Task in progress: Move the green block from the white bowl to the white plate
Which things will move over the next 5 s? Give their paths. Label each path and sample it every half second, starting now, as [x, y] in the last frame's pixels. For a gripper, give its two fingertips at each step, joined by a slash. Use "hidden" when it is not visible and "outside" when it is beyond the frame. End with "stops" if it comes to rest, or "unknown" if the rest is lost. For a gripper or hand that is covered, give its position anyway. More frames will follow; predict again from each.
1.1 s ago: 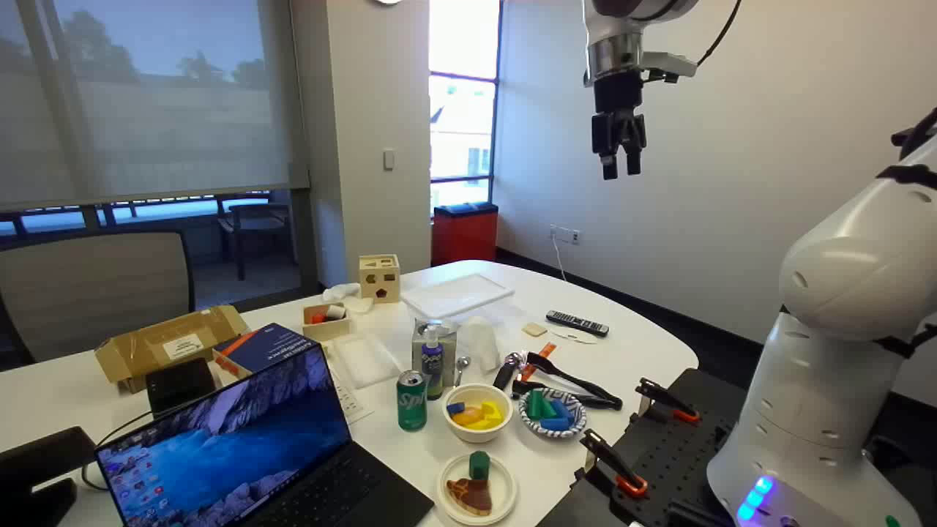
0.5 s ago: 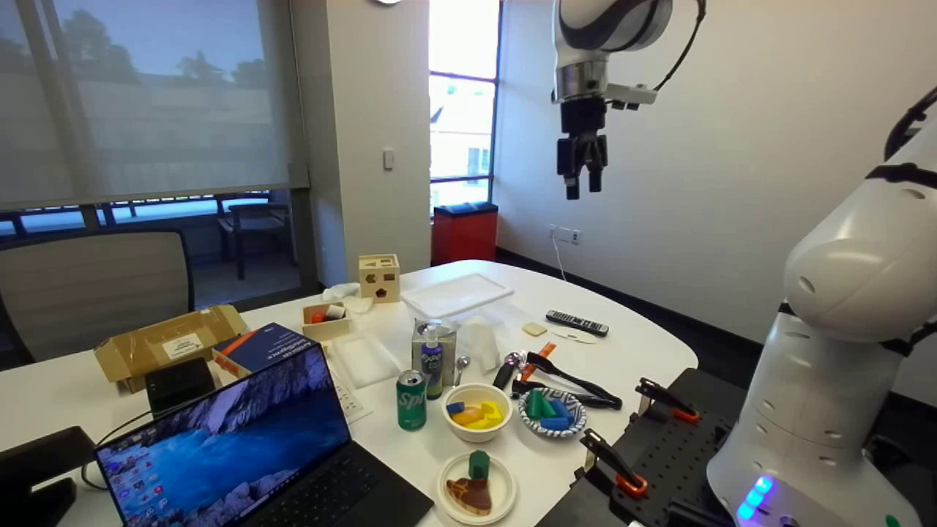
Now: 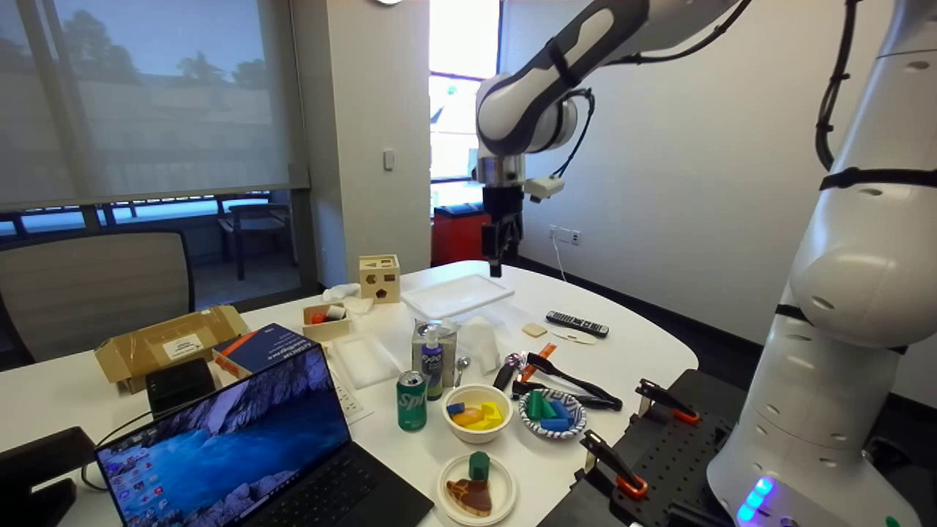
blue block: [455, 408] [455, 408] [455, 408] [455, 408] [455, 408] [453, 411] [454, 408] [448, 397] [454, 407] [457, 428] [458, 450]
gripper: [511, 263]/[496, 275] [468, 343]/[454, 360] [471, 370]/[457, 387] [465, 383]/[452, 401] [460, 396]/[452, 411] [452, 410]/[448, 418] [454, 407]/[450, 414] [447, 393]/[443, 401] [456, 404]/[452, 408] [453, 445]/[448, 451] [457, 458]/[451, 466]

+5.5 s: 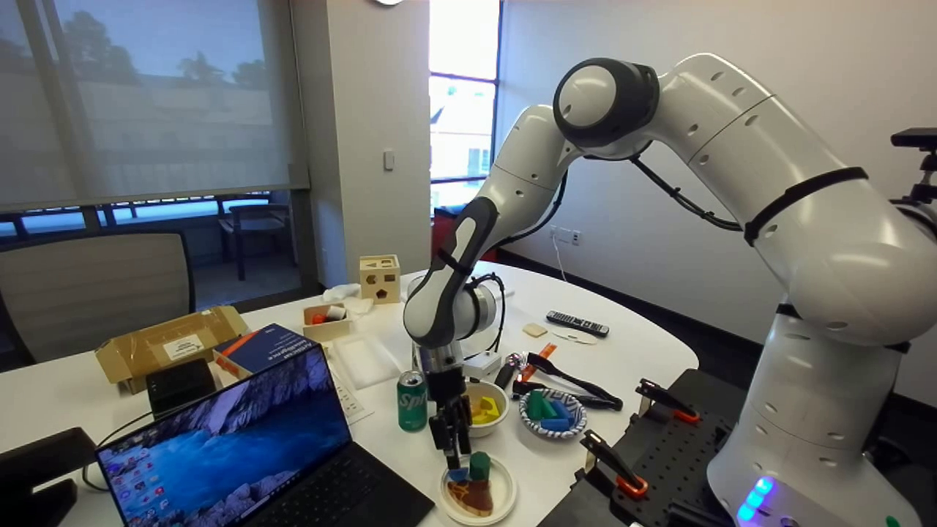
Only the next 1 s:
gripper: [465, 453]/[455, 466] [463, 428]/[454, 449] [471, 372]/[461, 392]

